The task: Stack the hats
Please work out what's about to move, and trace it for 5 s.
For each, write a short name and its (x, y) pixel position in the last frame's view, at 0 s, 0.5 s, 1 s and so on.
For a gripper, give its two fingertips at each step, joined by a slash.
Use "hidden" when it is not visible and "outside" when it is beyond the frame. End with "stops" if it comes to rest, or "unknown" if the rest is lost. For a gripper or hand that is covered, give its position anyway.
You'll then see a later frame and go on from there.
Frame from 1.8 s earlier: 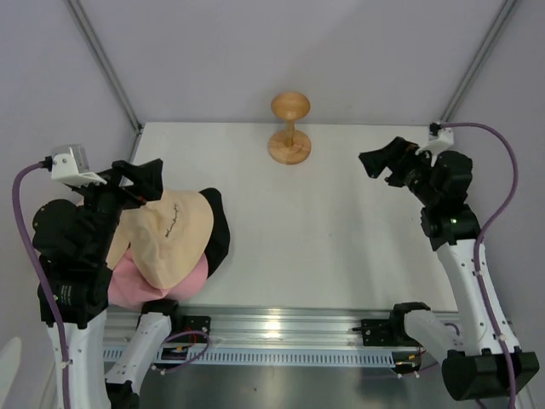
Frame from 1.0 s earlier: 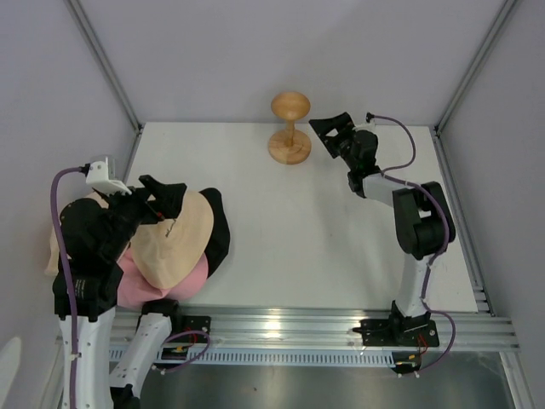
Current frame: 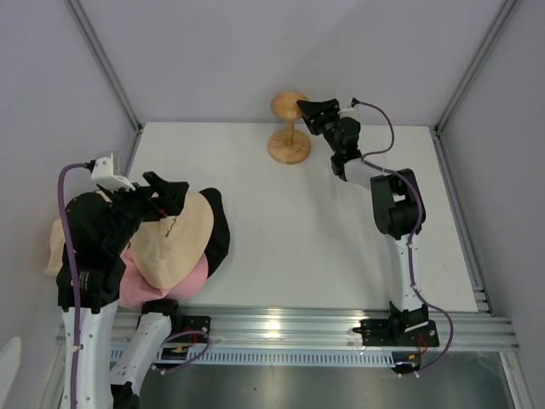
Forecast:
wooden hat stand: (290, 128) (296, 137) (305, 149) stops
robot's left gripper: (156, 186)/(186, 182) (156, 186)/(186, 182) (160, 191)/(189, 188) (163, 199)/(191, 198) (166, 195)/(193, 194) (168, 192)/(195, 189) (168, 190)/(195, 187) (166, 192)/(193, 191) (167, 195)/(193, 195) (174, 190)/(199, 187) (219, 168)/(234, 156)
robot's right gripper: (299, 102)/(301, 111) (295, 112)/(295, 113) (293, 155)/(293, 156) (299, 167)/(303, 180) (326, 135)/(331, 150) (320, 128)/(323, 138) (317, 126)/(318, 130) (313, 140)/(313, 143) (304, 162)/(305, 168) (323, 118)/(325, 133) (327, 120)/(332, 137)

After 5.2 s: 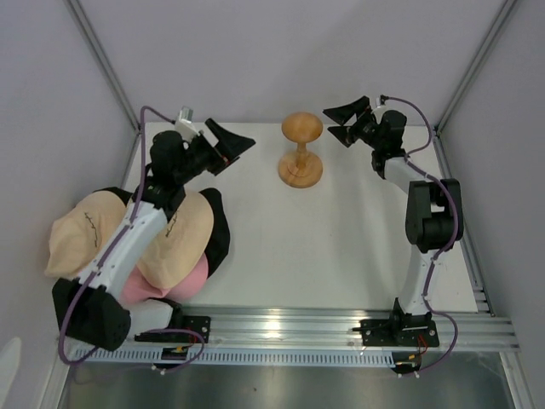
wooden hat stand: (301, 150) (301, 150) (302, 150) (303, 149) (301, 153) (294, 172) (291, 198) (291, 227) (292, 235) stops
second beige bucket hat: (88, 240) (89, 241) (90, 241) (91, 241) (91, 241) (91, 241) (91, 242) (90, 243) (85, 247) (82, 251) (82, 251)
robot's left gripper: (239, 155)/(253, 141) (274, 136)/(286, 120) (284, 131)/(294, 114) (293, 130)/(296, 123) (292, 133)/(295, 127) (283, 157)/(287, 151) (275, 191)/(280, 186) (276, 223)/(281, 218) (269, 229)/(281, 222) (235, 215)/(259, 209) (139, 218)/(168, 205)
robot's right gripper: (325, 112)/(330, 128) (320, 118)/(324, 133) (313, 117)/(315, 130) (313, 121)/(314, 127) (311, 124)/(312, 129) (304, 148)/(305, 154) (297, 180)/(300, 185) (297, 210)/(301, 215) (291, 217)/(305, 229) (322, 212)/(343, 225) (340, 176)/(366, 182)

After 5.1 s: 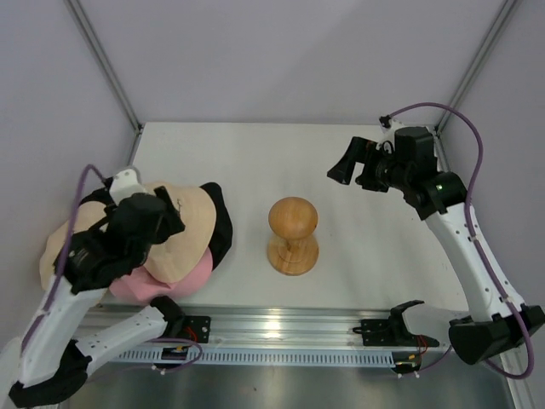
beige bucket hat: (171, 230) (171, 231) (167, 223) (198, 203) (284, 197) (295, 231) (284, 240) (284, 240) (299, 235) (291, 237) (292, 237)
robot's left gripper: (146, 222)/(176, 211) (142, 223)/(165, 217) (149, 224)/(149, 224) (171, 184)/(171, 184) (262, 173)/(262, 173) (282, 212)/(282, 212) (260, 212)/(284, 219) (260, 231)/(276, 237) (251, 253)/(272, 265) (195, 219)/(225, 218) (152, 240)/(185, 226)
robot's right gripper: (330, 173)/(356, 178) (321, 171)/(344, 175) (305, 165)/(326, 169) (301, 160)/(319, 169) (334, 157)/(350, 171) (367, 169)/(385, 186) (355, 189)/(374, 203) (331, 198)/(353, 203) (330, 202)/(353, 208) (331, 232)/(356, 240) (354, 210)/(383, 219)

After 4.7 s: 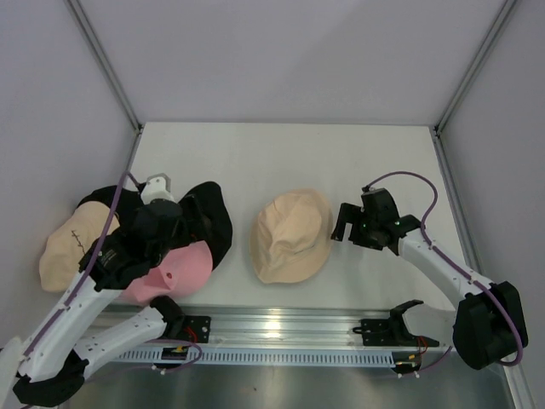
pink bucket hat: (163, 262) (162, 263) (162, 263) (173, 232) (204, 196) (282, 201) (294, 214) (296, 219) (295, 222) (293, 227) (294, 228)
robot's left gripper: (175, 228)/(207, 220) (153, 251)/(185, 239) (177, 255)/(188, 251) (179, 239)/(179, 239) (202, 189)/(202, 189) (294, 189)/(294, 189) (313, 213)/(313, 213) (318, 226)/(318, 226) (315, 228)/(317, 229) (224, 191)/(256, 192) (223, 231)/(242, 220)
robot's right gripper: (333, 236)/(359, 243) (367, 188)/(396, 199) (363, 186)/(391, 197) (352, 183)/(377, 192) (340, 157)/(357, 162) (348, 166)/(367, 176) (343, 191)/(357, 206) (330, 193)/(339, 205) (337, 193)/(337, 193) (335, 209)/(335, 209) (338, 218)/(338, 218)

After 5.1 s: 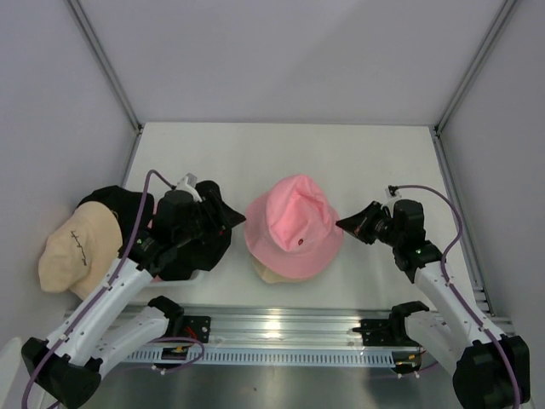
pink bucket hat: (294, 228) (298, 228) (299, 228) (294, 229) (293, 237) stops
black bucket hat: (196, 231) (196, 231) (196, 231) (196, 231) (196, 231) (197, 231) (197, 231) (197, 231) (197, 231) (195, 229) (189, 217)
robot's left gripper: (228, 227)/(243, 217) (249, 227)/(259, 218) (258, 226)/(260, 224) (247, 223)/(247, 223) (243, 237)/(243, 237) (251, 243)/(251, 243) (238, 245)/(249, 241) (195, 212)/(224, 203) (180, 232)/(209, 229) (183, 244)/(207, 243) (188, 235)/(188, 235)
robot's right gripper: (338, 222)/(338, 222) (339, 224)/(339, 224) (339, 224)/(339, 224) (339, 226)/(339, 226) (336, 227)/(336, 227) (334, 235)/(334, 235) (330, 237)/(348, 245) (349, 207)/(375, 216) (354, 199)/(380, 207) (350, 197)/(376, 206) (347, 188)/(372, 196)

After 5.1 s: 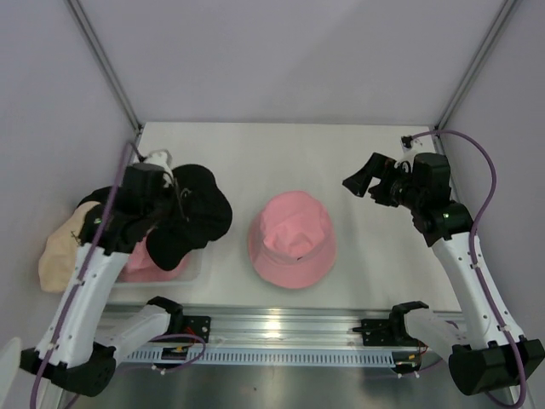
black bucket hat: (188, 216) (236, 198) (278, 180) (291, 221) (286, 223) (283, 223) (283, 224) (281, 223) (287, 224) (293, 227) (293, 227)
robot's left gripper: (185, 213)/(185, 213) (227, 178)/(227, 178) (254, 155)/(254, 155) (273, 200)/(273, 200) (262, 203)/(262, 203) (255, 205)/(255, 205) (255, 208)/(255, 208) (251, 208)/(251, 208) (254, 200)/(254, 200) (262, 205)/(262, 205) (210, 210)/(234, 201)
robot's right gripper: (345, 181)/(369, 189) (342, 149)/(362, 153) (351, 152)/(372, 159) (360, 163)/(384, 172) (342, 183)/(360, 192) (324, 185)/(335, 191) (316, 197)/(325, 201) (323, 199)/(323, 199) (339, 199)/(339, 199) (350, 217)/(350, 217) (347, 221)/(347, 221)

